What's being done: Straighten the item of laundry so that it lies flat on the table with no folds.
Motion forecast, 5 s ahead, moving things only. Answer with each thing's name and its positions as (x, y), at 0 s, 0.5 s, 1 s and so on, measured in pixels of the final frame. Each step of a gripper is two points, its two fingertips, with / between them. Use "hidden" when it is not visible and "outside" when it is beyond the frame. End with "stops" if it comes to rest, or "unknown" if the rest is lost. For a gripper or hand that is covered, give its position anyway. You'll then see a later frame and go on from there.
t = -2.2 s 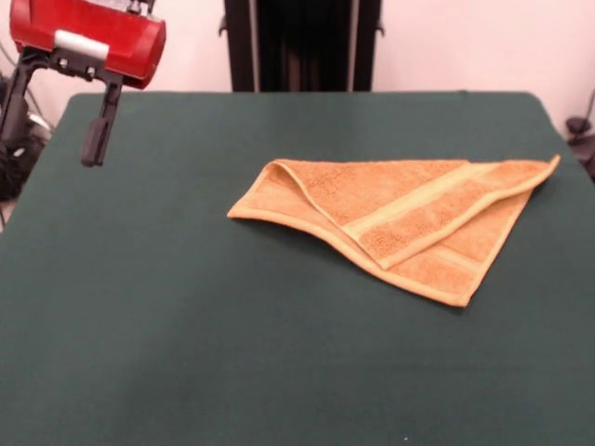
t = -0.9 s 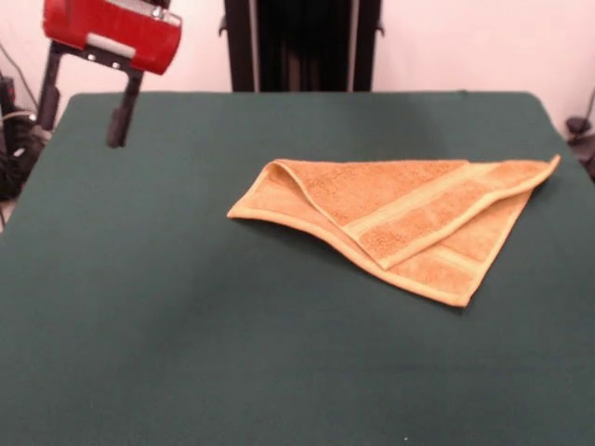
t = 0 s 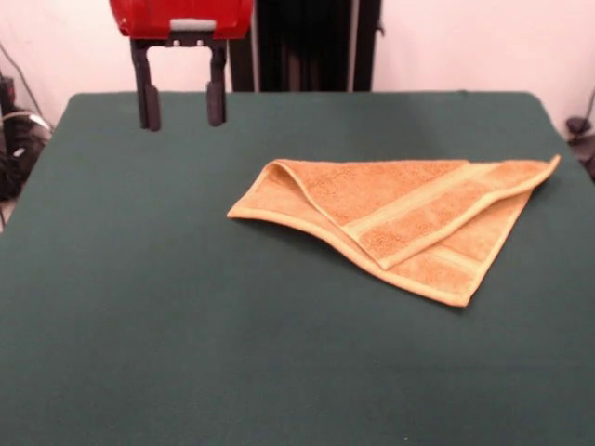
gripper: (210, 121)/(163, 124) (231, 153)/(185, 159) (271, 209)/(232, 223) (306, 204)/(272, 223) (318, 194)/(286, 216) (322, 202)/(291, 225) (346, 216)/(316, 240) (394, 220)/(366, 245) (418, 226)/(393, 251) (397, 241)/(374, 265) (388, 247)/(366, 270)

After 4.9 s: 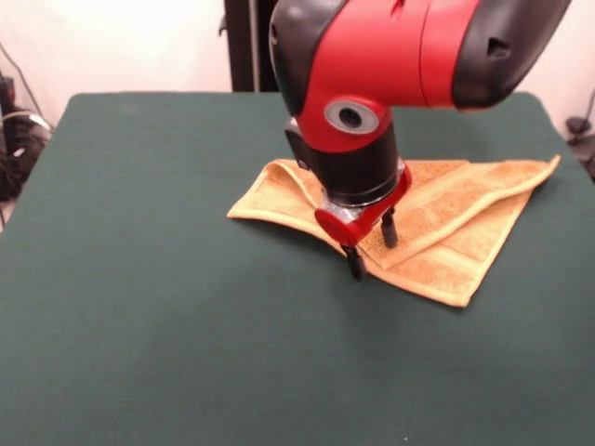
gripper: (388, 247)/(365, 270) (393, 244)/(371, 267) (404, 241)/(381, 263) (399, 244)/(376, 266) (392, 243)/(370, 264) (391, 243)/(368, 263) (391, 243)/(367, 263) (378, 253)/(378, 253) (376, 253)/(376, 253) (369, 245)/(369, 245) (352, 212)/(352, 212)

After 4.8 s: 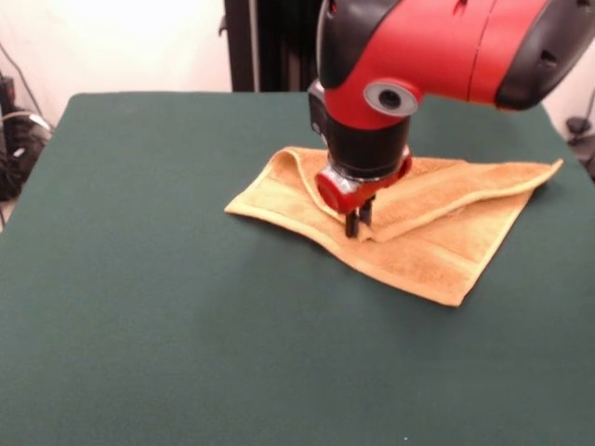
orange towel: (398, 213) (396, 208) (395, 204) (395, 203) (394, 203) (394, 199) (395, 195) (395, 194) (393, 189) (390, 177) (388, 173)
gripper: (357, 229)/(357, 229) (346, 182)/(346, 182) (341, 150)/(341, 150) (328, 146)/(328, 146) (322, 137)/(322, 137) (336, 111)/(336, 111) (348, 101)/(348, 101) (348, 110)/(348, 110) (351, 102)/(351, 102) (356, 83)/(356, 83) (358, 74)/(337, 77)

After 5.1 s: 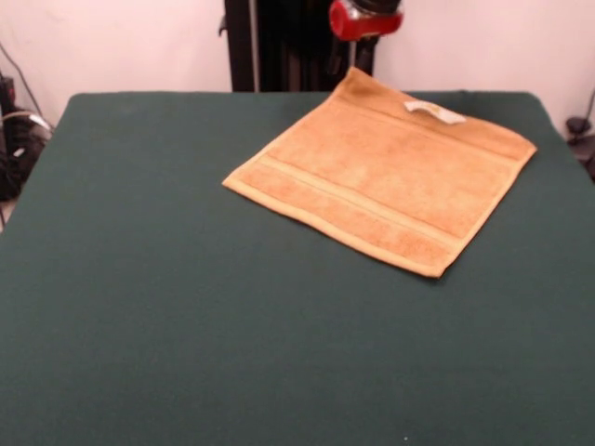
gripper: (354, 70)/(333, 72) (348, 59)/(326, 61) (352, 22)/(326, 23) (341, 2)/(311, 2) (318, 11)/(285, 11) (315, 27)/(278, 28) (328, 39)/(290, 40) (318, 59)/(278, 60) (327, 83)/(285, 85) (357, 120)/(332, 124) (366, 130)/(366, 130)

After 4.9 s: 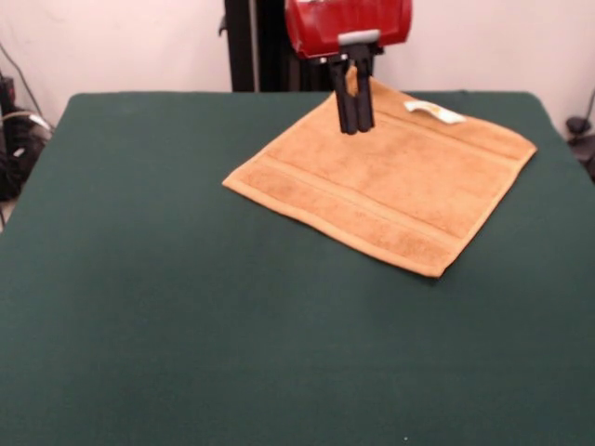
gripper: (360, 128)/(360, 128) (369, 140)/(369, 140) (355, 183)/(355, 183) (349, 218)/(349, 218) (356, 224)/(356, 224) (372, 212)/(372, 212) (369, 219)/(369, 219) (361, 234)/(361, 234) (357, 234)/(357, 234) (357, 221)/(357, 221) (351, 224)/(351, 224)

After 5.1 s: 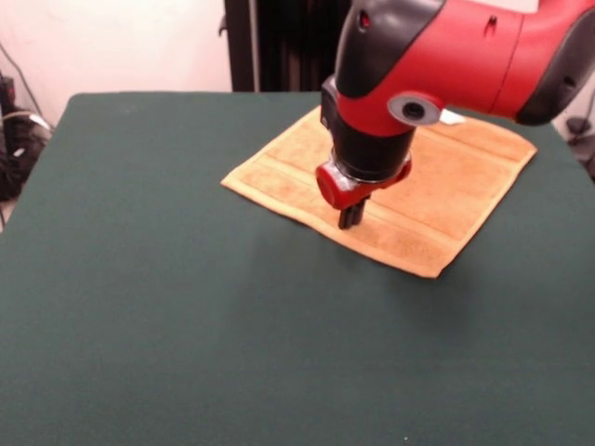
orange towel: (387, 174) (386, 176) (385, 178) (384, 191) (378, 225) (375, 240) stops
gripper: (350, 224)/(350, 224) (346, 229)/(346, 229) (346, 233)/(346, 233) (347, 259)/(347, 259) (339, 294)/(339, 294) (339, 309)/(339, 309) (362, 288)/(362, 288) (384, 262)/(384, 262) (345, 241)/(345, 241) (313, 212)/(313, 212) (319, 187)/(319, 187)

